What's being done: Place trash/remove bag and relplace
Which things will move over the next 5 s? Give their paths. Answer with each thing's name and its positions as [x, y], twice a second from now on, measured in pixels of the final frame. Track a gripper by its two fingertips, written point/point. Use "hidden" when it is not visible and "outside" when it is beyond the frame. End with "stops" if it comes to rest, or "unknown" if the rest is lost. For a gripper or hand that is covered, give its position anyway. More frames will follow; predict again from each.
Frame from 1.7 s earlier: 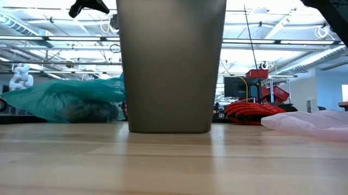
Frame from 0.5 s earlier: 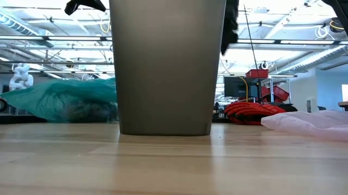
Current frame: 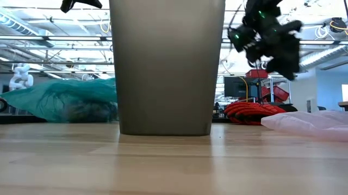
pink trash bag: [320, 125] [320, 125] [321, 126] [313, 109] [305, 93] [296, 77] [249, 80] [207, 49] [193, 22] [193, 8] [193, 0]
robot's left gripper: [103, 1]/[103, 1] [105, 4]/[105, 4] [105, 3]/[105, 3] [105, 3]/[105, 3] [105, 3]/[105, 3] [105, 3]/[105, 3] outside outside outside outside outside
robot's right gripper: [298, 74]/[294, 81] [324, 100]/[317, 105] [330, 117]/[322, 119] [333, 106]/[332, 106] [264, 60]/[264, 60] [226, 29]/[226, 29] [197, 0]/[197, 0] outside outside outside outside

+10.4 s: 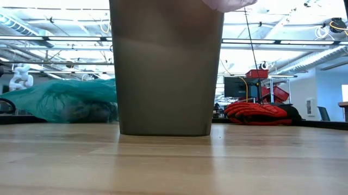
pink trash bag: [188, 6] [187, 7] [184, 7] [177, 8] hidden hidden hidden [177, 16] [178, 18] [173, 19] hidden
robot's left gripper: outside outside outside [148, 2]/[148, 2] outside outside [167, 6]/[167, 6] [168, 19]/[168, 19] [172, 21]/[172, 21] outside outside
robot's right gripper: outside outside outside outside outside outside outside outside outside outside outside/[189, 2]

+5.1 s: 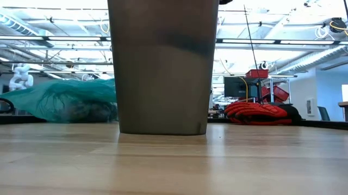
robot's left gripper: outside outside outside outside outside [155, 13]/[155, 13] [158, 12]/[158, 12] outside stops
robot's right gripper: outside outside outside/[190, 8] outside/[205, 5] [200, 7]/[209, 17] outside [226, 7]/[233, 13] [225, 22]/[230, 28] [213, 29]/[216, 38] [204, 33]/[210, 49] [201, 4]/[201, 4]

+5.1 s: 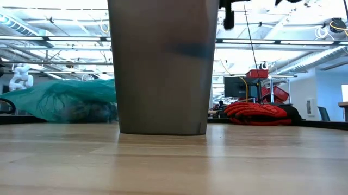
pink trash bag: hidden [173, 23] [173, 23] [173, 23] hidden hidden hidden hidden [166, 22] [164, 20] [165, 19]
robot's left gripper: [157, 2]/[157, 2] [155, 2]/[155, 2] [155, 2]/[155, 2] [154, 3]/[154, 3] [154, 3]/[154, 3] outside outside [166, 13]/[166, 13] [163, 34]/[163, 34] outside outside
robot's right gripper: outside [228, 9]/[232, 15] [209, 35]/[218, 45] [193, 23]/[198, 36] [189, 38]/[193, 46] [190, 12]/[190, 12] outside outside outside outside outside

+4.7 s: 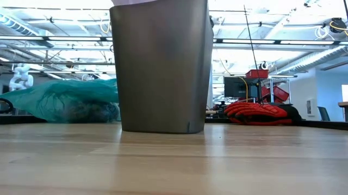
pink trash bag: [163, 19] [166, 19] [171, 19] [175, 19] [180, 19] [179, 19] [175, 19] [174, 19] [174, 19] [177, 19] [178, 20]
robot's left gripper: outside outside outside outside [179, 30]/[179, 30] [183, 9]/[183, 9] outside outside outside outside outside

